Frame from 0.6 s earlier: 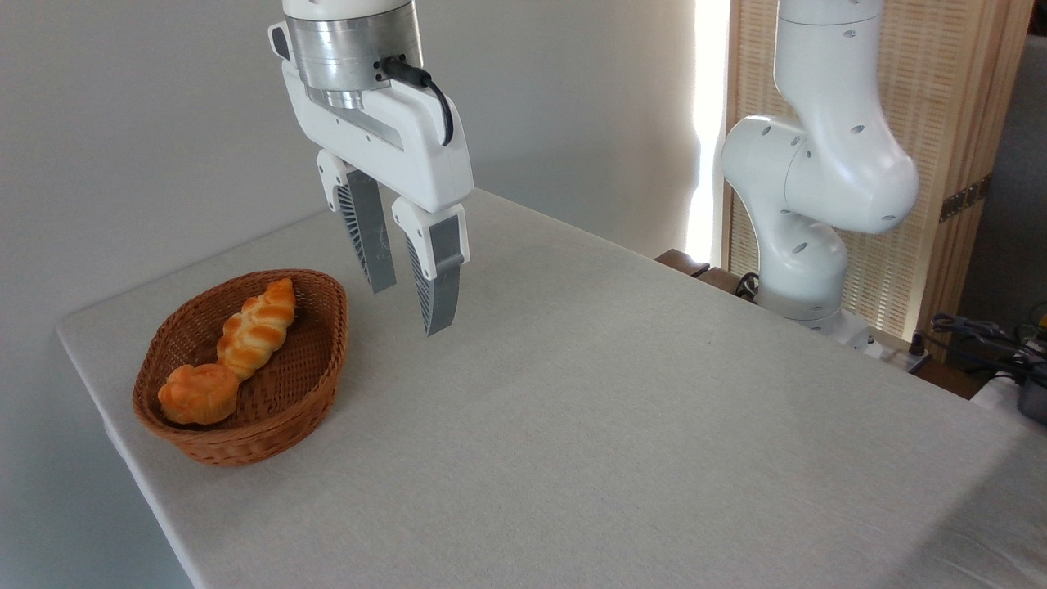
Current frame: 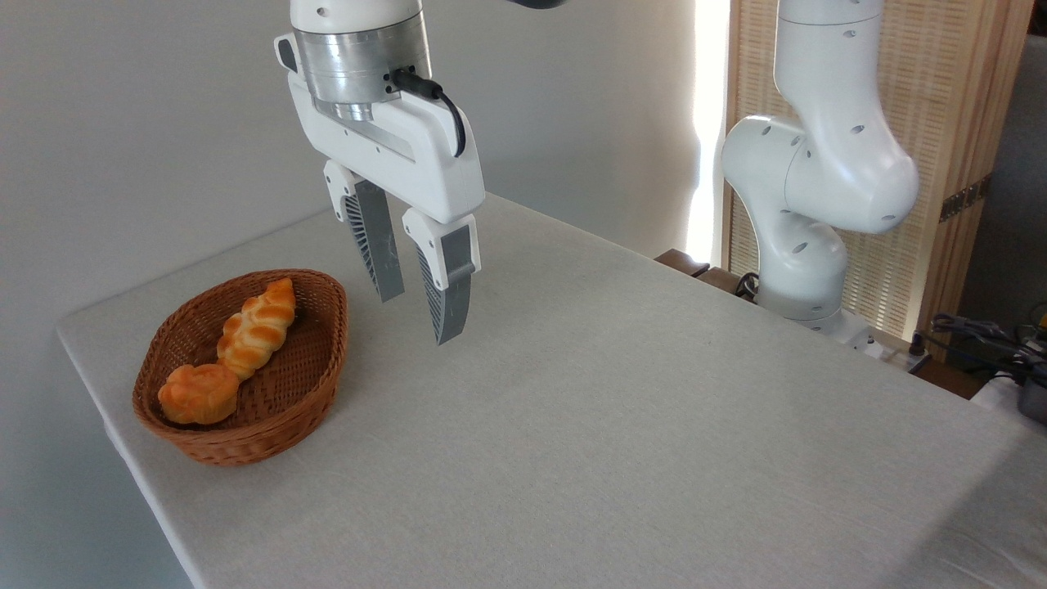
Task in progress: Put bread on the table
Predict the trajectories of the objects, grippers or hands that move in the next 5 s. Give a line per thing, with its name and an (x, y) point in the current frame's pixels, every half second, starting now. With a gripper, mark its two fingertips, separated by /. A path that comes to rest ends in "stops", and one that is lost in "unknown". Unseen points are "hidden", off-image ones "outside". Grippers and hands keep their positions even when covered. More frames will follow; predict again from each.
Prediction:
round orange bread bun: (198, 393) (198, 393) (198, 393) (198, 393) (198, 393) (195, 391) (236, 374) (344, 335) (448, 414) (466, 430) (472, 438)
white gripper with grey fingers: (391, 296)/(448, 339) (305, 299)/(353, 348) (219, 303)/(257, 357) (188, 339)/(211, 393) (198, 370)/(216, 419) (203, 375)/(215, 406) (246, 364)/(253, 380) (350, 324)/(357, 337) (455, 402)/(465, 419) (473, 419)/(484, 435) (433, 369)/(461, 395)

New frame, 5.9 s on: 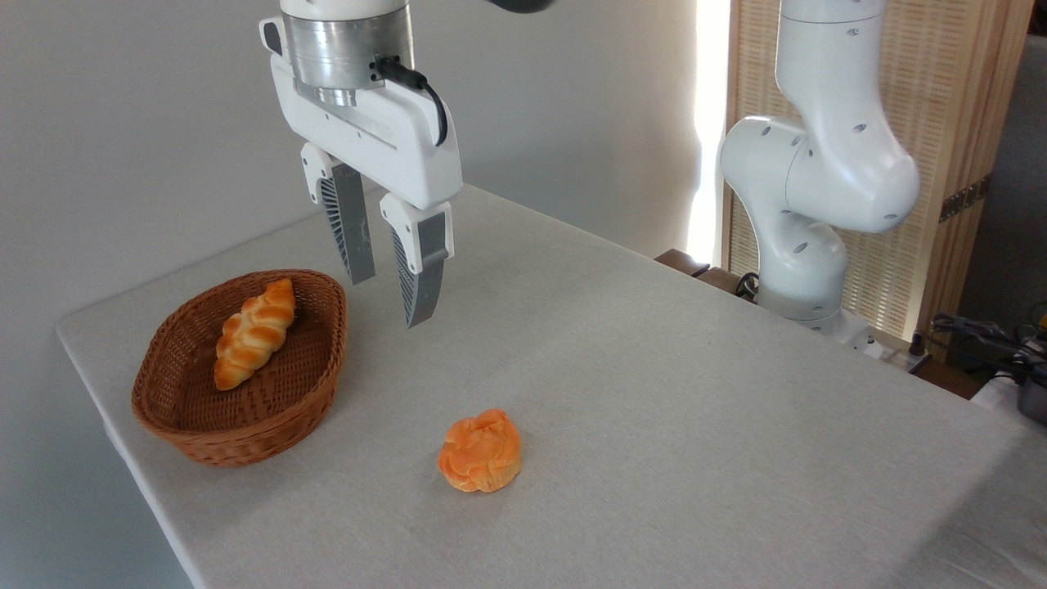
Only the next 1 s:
white gripper with grey fingers: (362, 280)/(419, 322) (383, 289)/(441, 327) (386, 292)/(445, 328)

